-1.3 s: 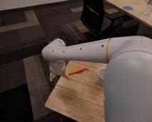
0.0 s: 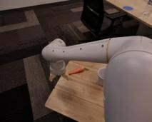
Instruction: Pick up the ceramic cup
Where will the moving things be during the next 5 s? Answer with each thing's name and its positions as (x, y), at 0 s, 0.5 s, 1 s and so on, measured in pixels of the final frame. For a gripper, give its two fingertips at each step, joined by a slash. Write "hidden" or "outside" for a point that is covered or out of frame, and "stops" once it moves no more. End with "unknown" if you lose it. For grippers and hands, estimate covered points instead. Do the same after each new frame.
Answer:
robot's right gripper: (53, 80)/(68, 78) (53, 80)/(68, 78) (53, 80)/(68, 78) (53, 80)/(68, 78) (53, 80)/(68, 78) (60, 75)/(74, 75) (78, 74)/(92, 73) (78, 74)/(93, 73) (86, 70)/(100, 68) (91, 71)/(105, 69) (92, 73)/(106, 71)

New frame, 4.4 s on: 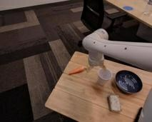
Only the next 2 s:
white cup: (104, 77) (104, 77) (104, 77) (106, 77) (105, 73)
robot's right gripper: (90, 71)/(105, 69) (92, 73)/(106, 71) (93, 76)/(107, 74) (97, 79)/(106, 77) (98, 71)/(99, 71)

